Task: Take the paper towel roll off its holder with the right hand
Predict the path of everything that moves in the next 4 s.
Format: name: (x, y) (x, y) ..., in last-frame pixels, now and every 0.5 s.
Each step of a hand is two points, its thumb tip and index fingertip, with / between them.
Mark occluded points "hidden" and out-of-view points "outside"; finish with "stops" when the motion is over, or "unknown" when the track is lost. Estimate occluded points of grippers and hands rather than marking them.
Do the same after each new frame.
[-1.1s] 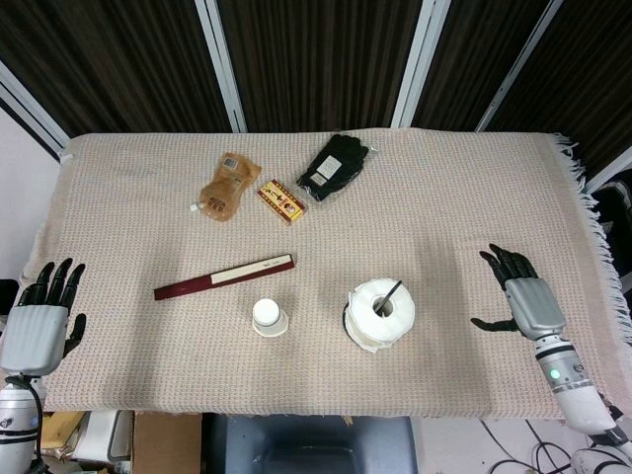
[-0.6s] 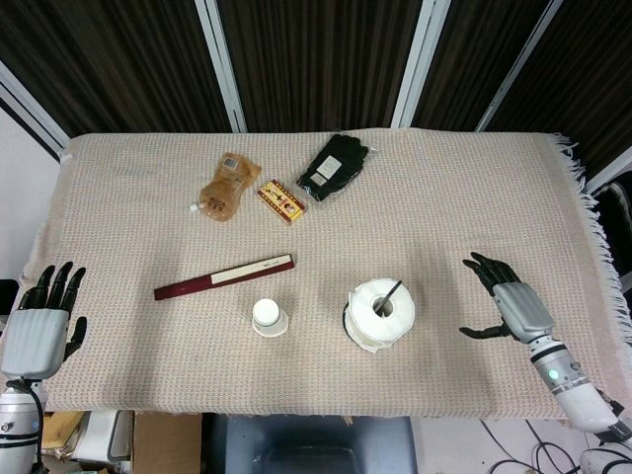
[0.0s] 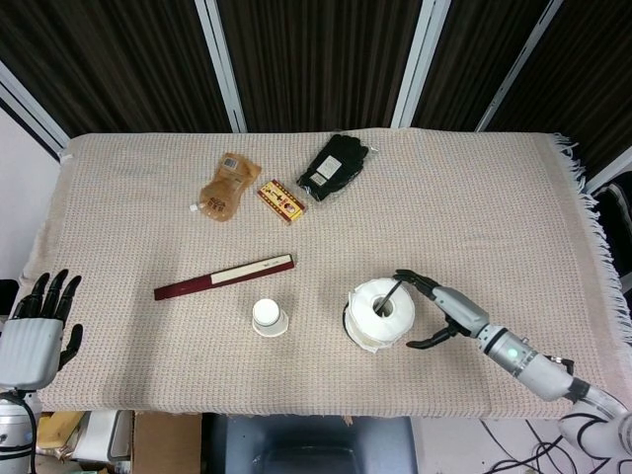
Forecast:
white paper towel roll: (379, 314) (374, 311) (377, 306) (390, 279) (442, 248) (473, 265) (460, 278) (469, 280) (469, 282)
left robot hand: (79, 325)/(80, 276) (79, 328)/(82, 280) (79, 329)/(81, 282) (81, 330)/(84, 284) (88, 328)/(91, 282) stops
right robot hand: (407, 345)/(393, 276) (384, 345)/(370, 276) (380, 327)/(374, 271) (394, 307)/(391, 239) (445, 286)/(453, 203) (468, 294)/(480, 230) (458, 302)/(463, 246) (470, 299)/(482, 231) (508, 297)/(529, 229)

